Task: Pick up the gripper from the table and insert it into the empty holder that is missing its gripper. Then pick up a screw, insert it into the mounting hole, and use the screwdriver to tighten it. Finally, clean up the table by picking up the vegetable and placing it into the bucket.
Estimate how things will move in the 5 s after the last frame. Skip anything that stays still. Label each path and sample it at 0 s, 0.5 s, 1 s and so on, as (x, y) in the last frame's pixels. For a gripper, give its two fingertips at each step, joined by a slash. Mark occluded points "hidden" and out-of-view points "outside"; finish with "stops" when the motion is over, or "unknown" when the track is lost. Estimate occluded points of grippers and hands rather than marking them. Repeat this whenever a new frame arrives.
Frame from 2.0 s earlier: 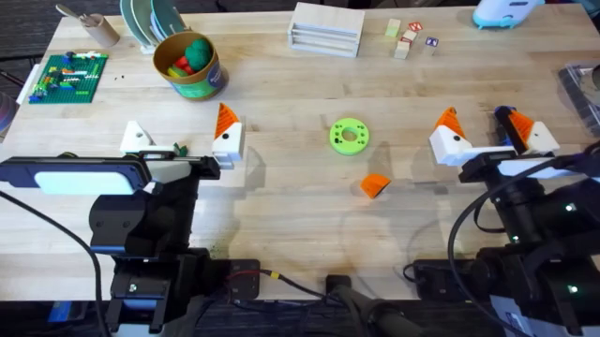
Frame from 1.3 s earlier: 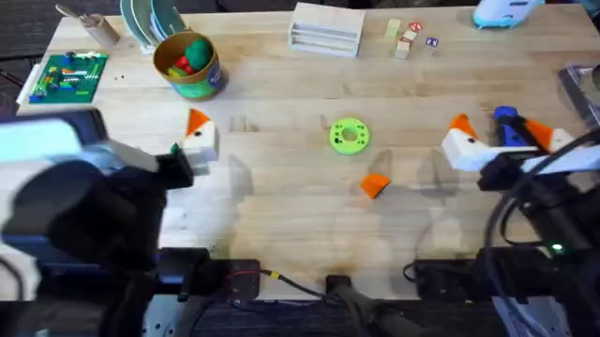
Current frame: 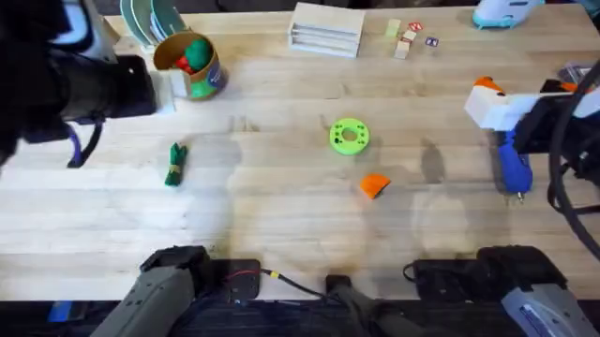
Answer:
left gripper: (64, 86)/(178, 79) (58, 19)/(195, 13) (62, 0)/(206, 0) (95, 15)/(223, 11) (127, 81)/(237, 77) (148, 102)/(245, 98) (168, 116)/(251, 115) (177, 118)/(259, 120) (220, 123)/(294, 149) (250, 134)/(313, 181) (252, 135)/(314, 186)
right gripper: (482, 78)/(547, 81) (482, 78)/(547, 81) (482, 78)/(547, 81) (482, 78)/(547, 81) (482, 78)/(547, 81) (482, 78)/(547, 81) (482, 78)/(547, 81) (482, 78)/(547, 81) (480, 79)/(544, 82) (451, 100)/(508, 98) (371, 173)/(407, 156)

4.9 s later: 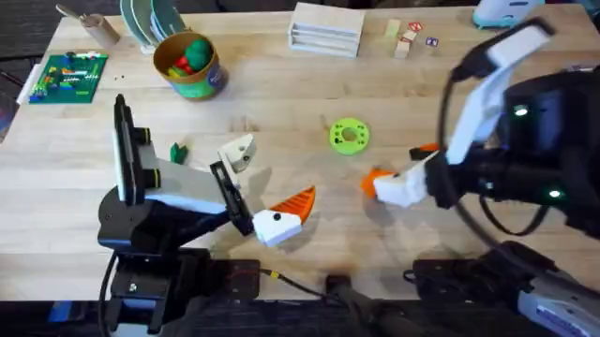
orange gripper finger: (375, 185) (373, 185) (356, 135) (298, 130) (270, 135) (258, 140) (244, 139) (240, 139) (242, 139) (248, 143) (254, 148)
left gripper: (252, 135)/(314, 185) (252, 135)/(314, 186) (252, 135)/(314, 186) (252, 133)/(314, 187) (248, 129)/(313, 185) (241, 126)/(309, 177) (234, 124)/(304, 169) (230, 123)/(301, 164) (233, 124)/(303, 166) (268, 133)/(307, 171) (282, 141)/(311, 179)
right gripper: (371, 172)/(412, 153) (370, 178)/(390, 171) (353, 132)/(364, 124) (299, 127)/(306, 121) (270, 129)/(277, 129) (257, 132)/(264, 137) (238, 130)/(248, 141) (231, 129)/(241, 142) (233, 131)/(243, 142) (236, 139)/(245, 148) (249, 119)/(260, 130)

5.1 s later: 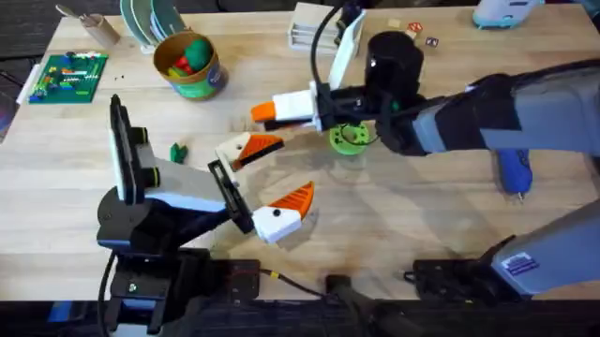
right gripper: (252, 113)/(263, 125) (311, 104)/(321, 108) (371, 95)/(378, 91) (356, 126)/(362, 120) (340, 140)/(345, 135) (337, 139)/(342, 134) (339, 132)/(344, 127) (293, 104)/(298, 100) (251, 130)/(256, 127) (242, 148)/(247, 145) (241, 150)/(246, 146)

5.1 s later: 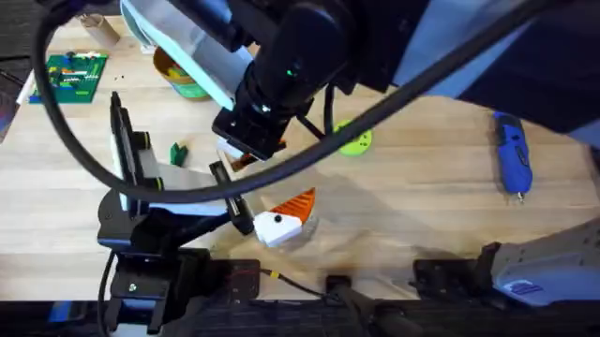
right gripper: (241, 150)/(246, 146) (242, 151)/(246, 147) (244, 153)/(249, 149) (243, 152)/(248, 149) (241, 151)/(246, 147) (242, 151)/(246, 148) (242, 151)/(247, 147) (241, 151)/(246, 147) (241, 152)/(246, 148) (241, 154)/(249, 147) (266, 129)/(287, 114)

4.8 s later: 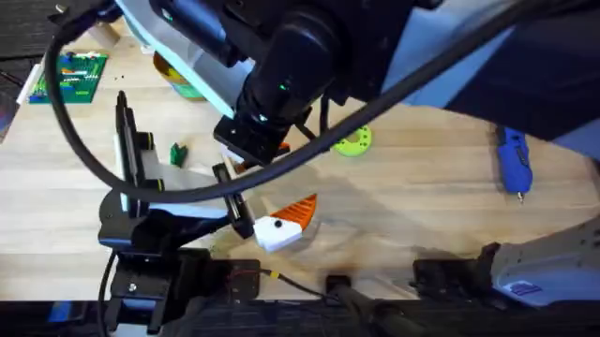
orange gripper finger: (262, 154) (262, 154) (268, 161) (277, 170) stops
small black screw: hidden hidden (248, 160) (254, 172) stops
blue electric screwdriver: (513, 152) (513, 152) (513, 152) (513, 152) (513, 152) (513, 152) (513, 152) (518, 142) (528, 117) (538, 92) (456, 75)
left gripper: (290, 147)/(316, 194) (290, 148)/(315, 191) (294, 155)/(309, 180) (300, 165)/(302, 168) stops
right gripper: (240, 155)/(253, 145) (304, 90)/(339, 67) (416, 53)/(467, 35) (513, 81)/(566, 85) (493, 121)/(537, 130) (487, 127)/(530, 135) (484, 132)/(526, 138) (496, 121)/(532, 127) (514, 94)/(549, 104) (532, 66)/(566, 81) (450, 52)/(480, 50)

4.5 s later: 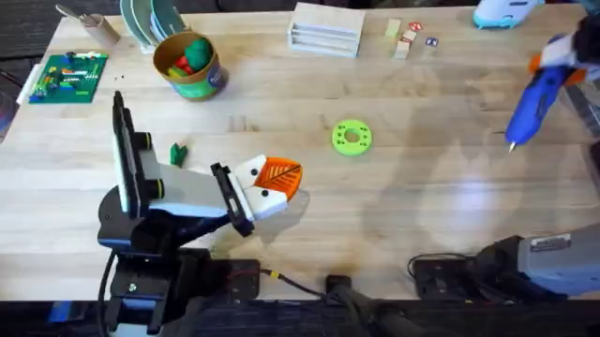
blue electric screwdriver: (538, 92) (456, 75) (374, 59) (310, 60) (273, 89) (258, 100) (256, 100) (258, 93) (284, 45) (369, 54) (375, 87)
right gripper: (532, 66)/(566, 81) (450, 52)/(480, 50) (368, 38)/(393, 19) (300, 47)/(324, 13) (255, 91)/(280, 45) (236, 108)/(262, 58) (235, 109)/(262, 59) (237, 104)/(265, 51) (262, 60)/(294, 9) (360, 72)/(378, 38) (373, 107)/(382, 71)

